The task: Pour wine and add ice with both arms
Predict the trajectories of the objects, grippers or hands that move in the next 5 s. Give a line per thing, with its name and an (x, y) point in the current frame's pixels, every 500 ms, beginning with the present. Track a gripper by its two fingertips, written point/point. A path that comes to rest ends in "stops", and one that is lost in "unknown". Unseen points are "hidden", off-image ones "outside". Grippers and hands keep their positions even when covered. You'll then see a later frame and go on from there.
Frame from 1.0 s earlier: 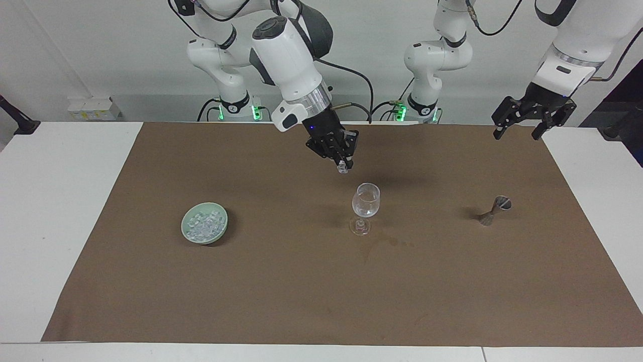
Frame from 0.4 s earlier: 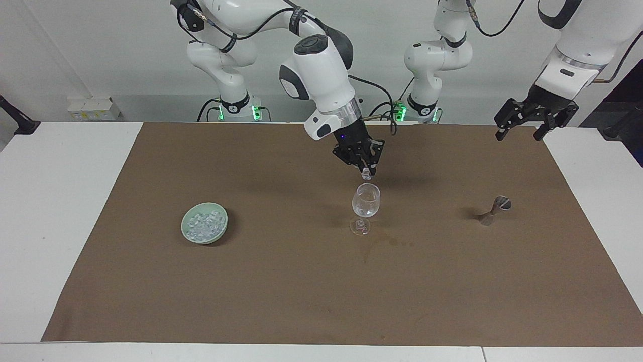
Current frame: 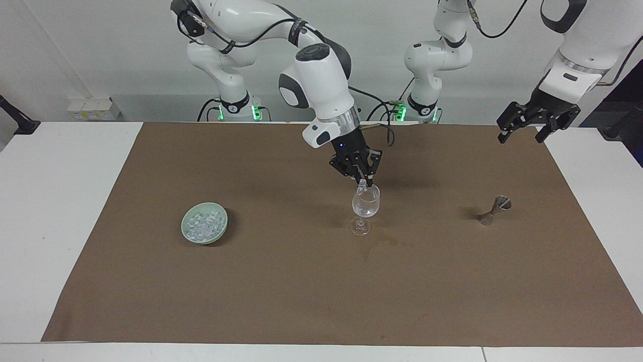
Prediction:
clear ice cube: (363, 184) (366, 189) (371, 186) (370, 188) (369, 190) (369, 193) (368, 199) (367, 208) stops
robot's right gripper: (362, 186)/(369, 186) (365, 191)/(372, 191) (370, 187)/(377, 186) (368, 189)/(376, 189) (367, 191)/(375, 190) (368, 195)/(376, 195) (366, 195)/(378, 194) (360, 194)/(384, 192) (367, 187)/(392, 184) (356, 184)/(389, 180) (285, 184)/(318, 188)

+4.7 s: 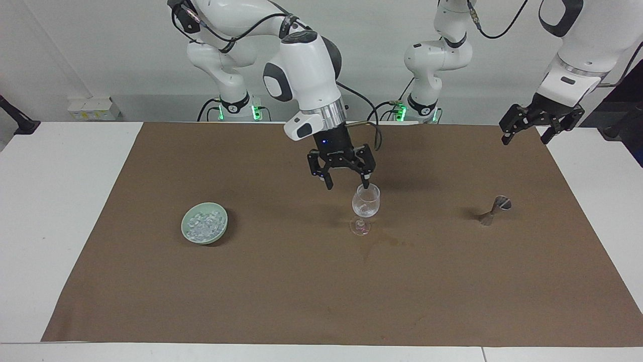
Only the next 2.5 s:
robot's right gripper: (331, 188)/(364, 187) (253, 177)/(287, 184) (195, 150)/(228, 160) (146, 128)/(181, 136) (143, 113)/(175, 121) (133, 116)/(168, 120)

